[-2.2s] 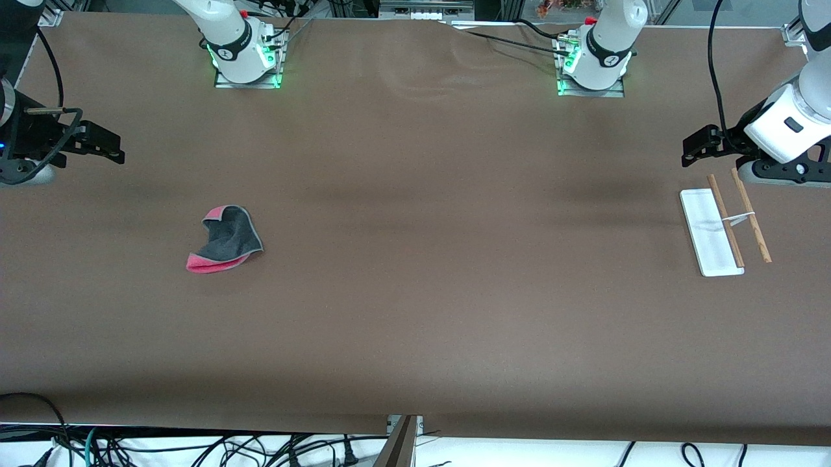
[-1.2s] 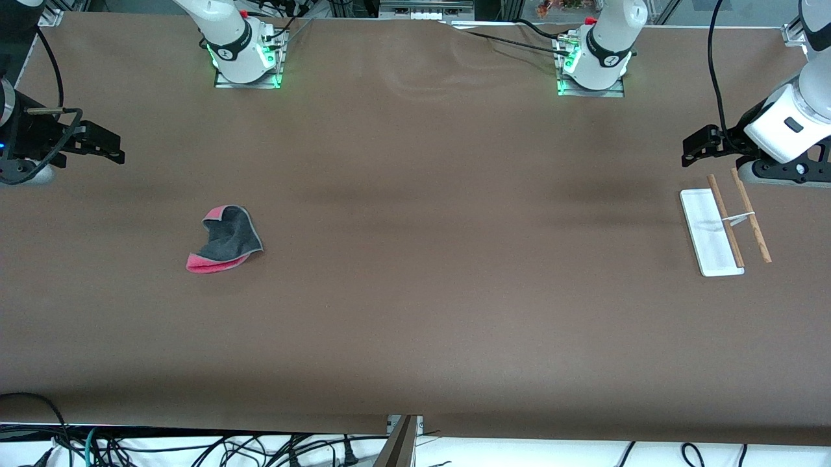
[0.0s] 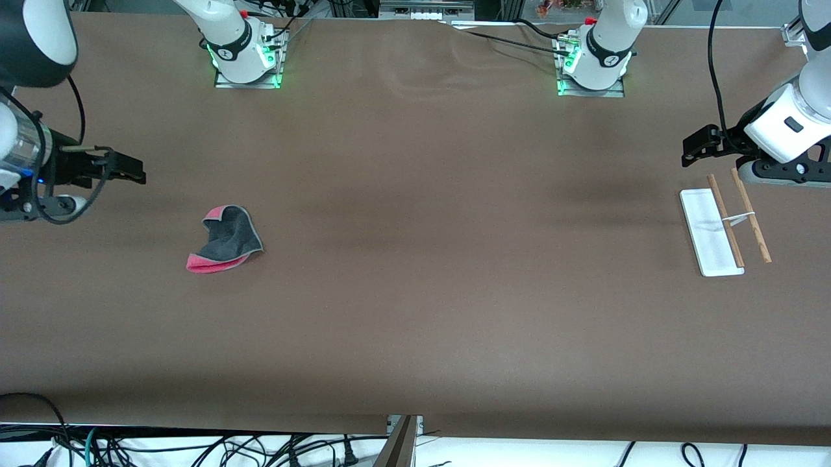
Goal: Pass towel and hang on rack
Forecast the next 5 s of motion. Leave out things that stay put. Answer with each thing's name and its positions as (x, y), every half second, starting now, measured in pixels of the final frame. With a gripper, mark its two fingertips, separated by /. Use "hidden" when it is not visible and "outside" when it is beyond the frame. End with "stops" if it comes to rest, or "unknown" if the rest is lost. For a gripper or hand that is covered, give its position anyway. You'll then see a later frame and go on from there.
grey and pink towel: (227, 240) (227, 240) (227, 240) (227, 240) (227, 240) (227, 240) (229, 240) (234, 243) (241, 245) (283, 237) (335, 228)
robot's right gripper: (93, 184)/(142, 180) (131, 220)/(175, 216) (197, 252)/(235, 242) (216, 270)/(244, 248) (220, 270)/(243, 244) (224, 266)/(241, 246) (232, 249)/(233, 248) (231, 252)/(232, 251) (234, 249)/(234, 248) (274, 241)/(274, 241) (325, 230)/(326, 229)

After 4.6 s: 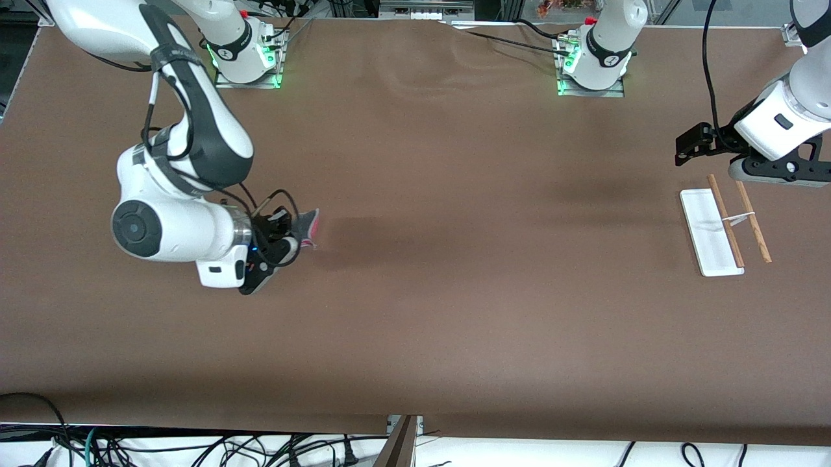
grey and pink towel: (295, 235) (347, 226) (388, 214) (418, 210) (433, 203) (447, 194) (453, 193) (456, 194) stops
robot's left gripper: (678, 161)/(729, 165) (678, 161)/(729, 165) (679, 161)/(729, 165) (675, 163)/(724, 168) (665, 167)/(711, 173) (611, 184)/(650, 186) (559, 193)/(592, 190) (525, 203)/(553, 191) (503, 212)/(527, 194) (503, 223)/(527, 207) (491, 217)/(514, 199)
robot's right gripper: (287, 238)/(288, 237) (338, 227)/(339, 226) (388, 205)/(389, 204) (416, 205)/(417, 204) (437, 194)/(438, 193) (453, 183)/(454, 182) (458, 182)/(459, 182) (465, 184)/(466, 183) stops

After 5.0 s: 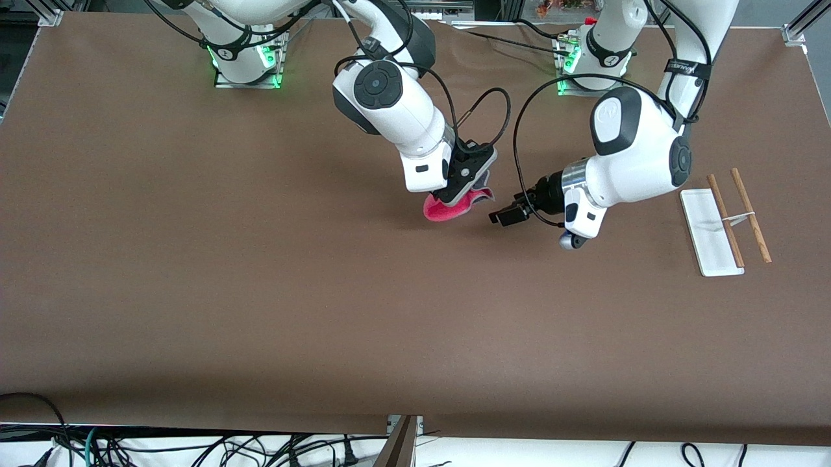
grey and pink towel: (460, 198) (460, 201) (455, 205) (453, 206) (453, 207) (454, 209) (454, 212) (470, 215) (514, 212) (582, 204) (649, 195)
robot's left gripper: (492, 217)/(514, 199) (483, 200)/(505, 185) (486, 197)/(503, 185) (486, 197)/(503, 185) (483, 197)/(498, 185) (488, 193)/(490, 192) (489, 194)/(489, 193) (492, 193)/(492, 192) (533, 183)/(533, 183) (615, 167)/(616, 167) (704, 159)/(705, 159)
robot's right gripper: (468, 189)/(469, 188) (473, 188)/(474, 187) (470, 192)/(471, 192) (468, 195)/(469, 194) (468, 196)/(469, 195) (468, 196)/(469, 195) (467, 197)/(468, 196) (455, 208)/(474, 189) (421, 213)/(454, 183) (334, 236)/(375, 213) (169, 239)/(222, 228)

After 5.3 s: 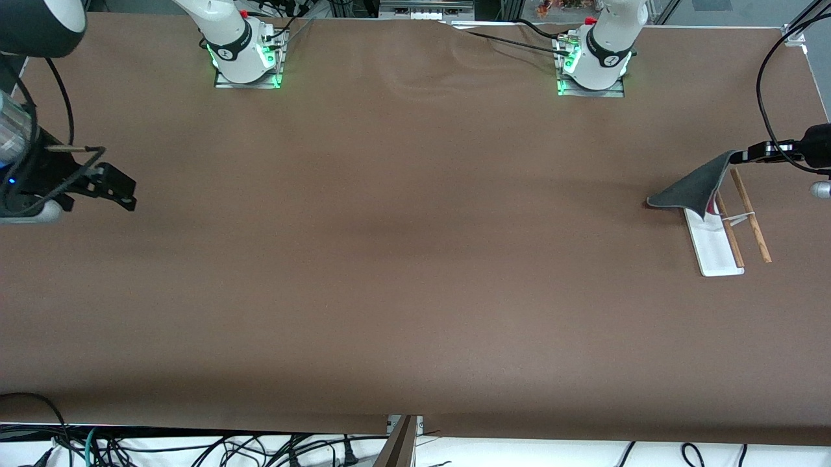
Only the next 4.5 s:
grey and pink towel: (695, 189) (708, 198) (728, 207) (732, 206) (736, 205) (721, 209) stops
robot's left gripper: (731, 158)/(732, 158) (765, 174)/(765, 174) (794, 178)/(795, 178) (805, 174)/(806, 175) (815, 177)/(816, 177) (804, 184)/(822, 196) (816, 193)/outside (794, 194)/outside (684, 159)/(732, 166) (695, 154)/(744, 156)
robot's right gripper: (73, 206)/(131, 206) (46, 181)/(105, 180) (49, 158)/(106, 156) (46, 155)/(103, 154) (47, 156)/(104, 155) (49, 156)/(106, 155) stops

